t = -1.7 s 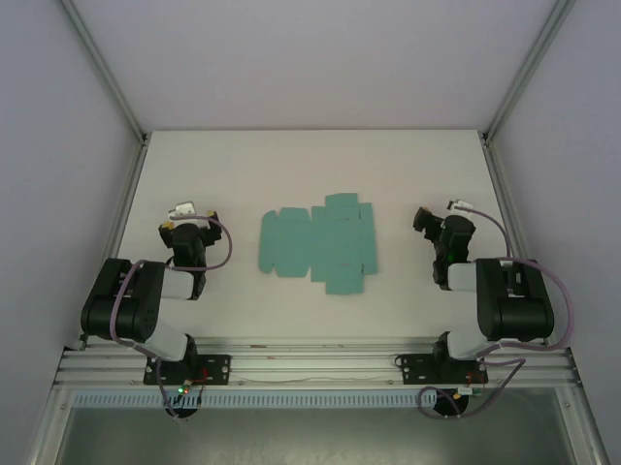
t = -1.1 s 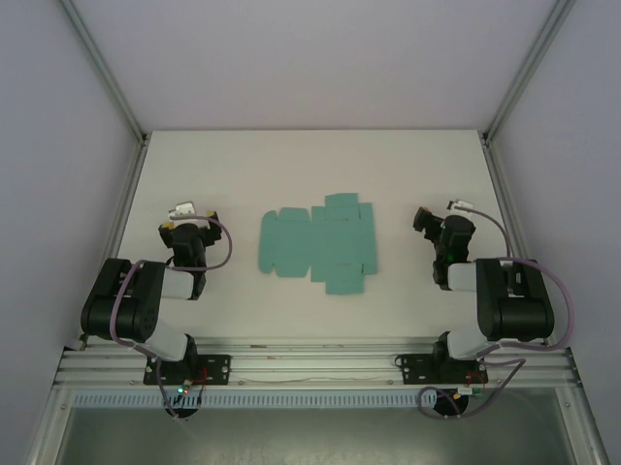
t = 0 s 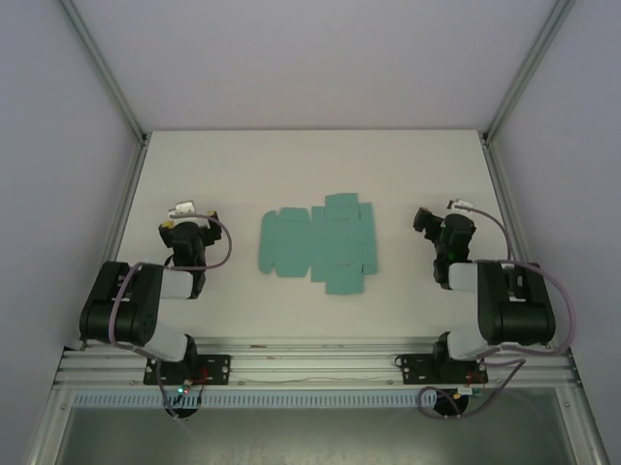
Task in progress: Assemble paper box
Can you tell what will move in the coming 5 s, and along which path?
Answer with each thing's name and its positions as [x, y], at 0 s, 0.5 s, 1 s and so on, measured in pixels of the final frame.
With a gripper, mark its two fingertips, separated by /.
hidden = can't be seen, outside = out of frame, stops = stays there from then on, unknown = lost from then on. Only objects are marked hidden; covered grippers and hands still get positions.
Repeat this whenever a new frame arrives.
teal paper box: [321, 243] [322, 242] [322, 240] [323, 238] [324, 235] [327, 216] [331, 185] [331, 175] [327, 217] [324, 244] [321, 255]
left gripper: [167, 224]/[212, 212] [211, 224]/[236, 219] [254, 224]/[261, 226] [282, 223]/[277, 228] [286, 221]/[282, 225] [287, 206]/[284, 209] [285, 182]/[282, 185] [282, 175]/[279, 178] [265, 196]/[261, 202] [267, 208]/[263, 216] [286, 199]/[282, 207]
right gripper: [423, 208]/[463, 223] [397, 215]/[423, 227] [371, 222]/[384, 230] [356, 226]/[360, 232] [358, 225]/[361, 230] [369, 213]/[372, 218] [383, 195]/[385, 198] [382, 193]/[385, 196] [376, 222]/[379, 225] [367, 236]/[370, 235] [350, 235]/[353, 229]

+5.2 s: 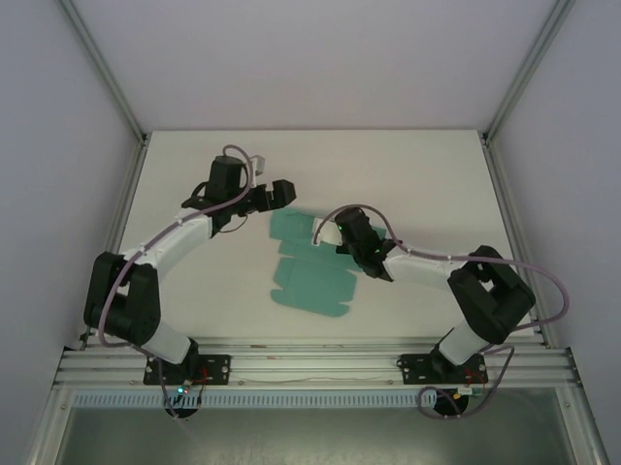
teal paper box: [320, 260] [318, 259] [317, 257] [319, 255] [318, 255] [314, 243] [311, 244] [311, 245] [311, 246] [314, 248] [318, 251]
left gripper: [294, 192]/[290, 200] [302, 199]/[296, 208] [307, 205]/[301, 216] [308, 209]/[299, 219] [294, 206]/[290, 214] [269, 228]/[266, 233] [278, 225]/[276, 232] [285, 226]/[281, 232] [291, 227]/[287, 232] [293, 229]/[289, 234] [293, 230]/[290, 238]
right gripper: [342, 235]/[343, 228] [340, 234]/[342, 226] [340, 233]/[342, 226] [343, 235]/[346, 227] [344, 235]/[347, 228] [349, 227]/[353, 218] [349, 227]/[353, 218] [349, 227]/[353, 218] [349, 227]/[353, 218] [345, 228]/[349, 220] [338, 231]/[341, 222]

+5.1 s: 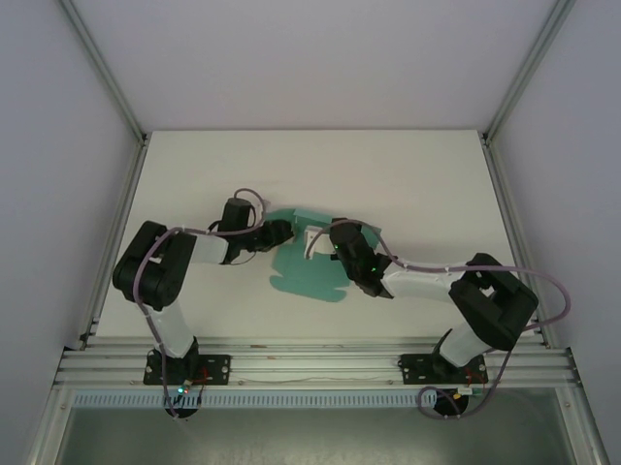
left gripper: [293, 231]/[290, 238] [269, 204]/[265, 212] [280, 217]/[277, 223] [292, 230]/[288, 235] [298, 236]/[293, 242] [303, 232]/[298, 239] [306, 226]/[300, 231] [307, 224]/[301, 227] [306, 225]/[300, 227] stops

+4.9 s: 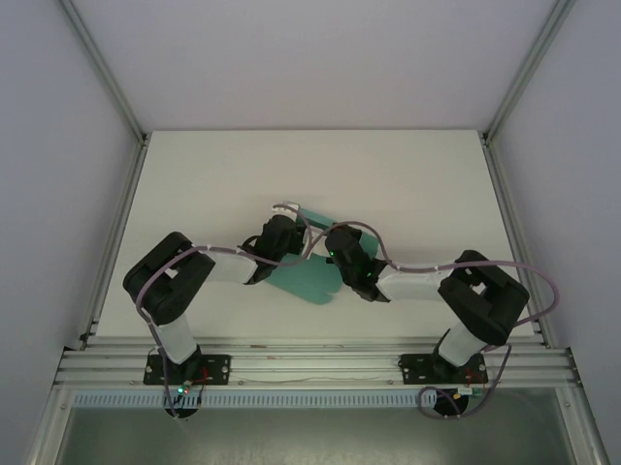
teal paper box: [316, 254] [317, 253] [316, 251] [317, 245] [319, 238] [321, 231] [321, 227] [320, 226] [321, 228] stops
left gripper: [303, 227]/[296, 226] [303, 226]/[296, 225] [303, 226]/[296, 225] [300, 224]/[293, 223] [299, 219]/[292, 218] [297, 213]/[291, 213] stops
right gripper: [334, 235]/[339, 227] [335, 232]/[340, 223] [352, 227]/[398, 200] [357, 224]/[404, 210] [362, 217]/[407, 212] [367, 210]/[410, 214] [370, 215]/[411, 222] [367, 223]/[407, 225] [351, 213]/[383, 198] [362, 209]/[376, 212] [373, 213]/[374, 222]

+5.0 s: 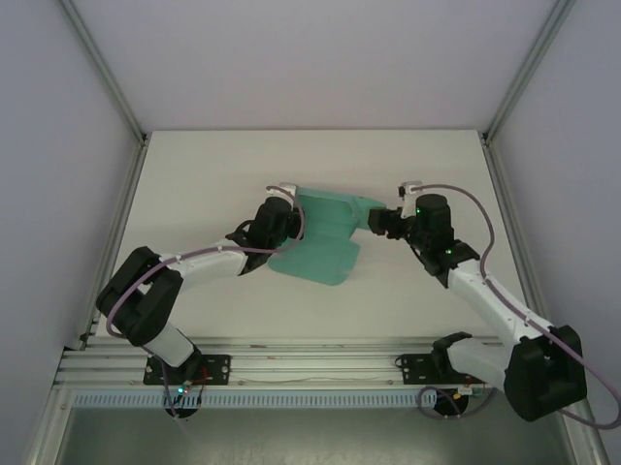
teal paper box: [322, 232] [327, 231] [333, 230] [336, 225] [331, 228] [329, 230] [329, 232] [331, 231] [336, 233] stops
left gripper: [300, 212]/[293, 211] [305, 211]/[298, 210] [310, 209]/[304, 208] [313, 209]/[307, 208] [312, 209]/[306, 208] [312, 209]/[306, 208] [312, 209]/[306, 208] [313, 211]/[306, 210] [316, 216]/[309, 215] stops
right gripper: [373, 213]/[374, 222] [370, 211]/[373, 215] [367, 209]/[373, 208] [357, 206]/[365, 206] [384, 206]/[385, 217] [374, 219]/[376, 227] [360, 226]/[364, 231] [352, 220]/[357, 225] [351, 220]/[358, 221] [348, 214]/[356, 214] [351, 209]/[355, 215]

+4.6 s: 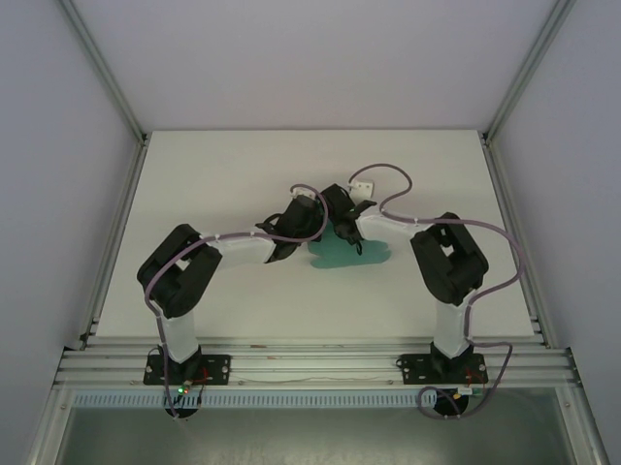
teal paper box: [344, 233] [340, 236] [335, 238] [330, 247] [315, 273] [316, 269] [319, 267] [319, 266] [319, 265] [317, 264] [310, 253]
left gripper: [319, 217]/[312, 216] [318, 216]/[312, 215] [318, 215]/[311, 214] [315, 227]/[309, 227] [305, 260]/[299, 258] [314, 261]/[307, 258] [323, 261]/[316, 258] [292, 231]/[287, 233] [259, 204]/[255, 211] [258, 211]/[254, 218] [251, 205]/[247, 213]
right gripper: [347, 212]/[355, 212] [352, 209]/[356, 216] [356, 205]/[356, 219] [373, 206]/[371, 222] [381, 226]/[381, 239] [384, 231]/[384, 243] [382, 233]/[382, 244] [355, 240]/[359, 247] [325, 247]/[334, 249] [312, 249]/[320, 249] [319, 244]/[327, 244]

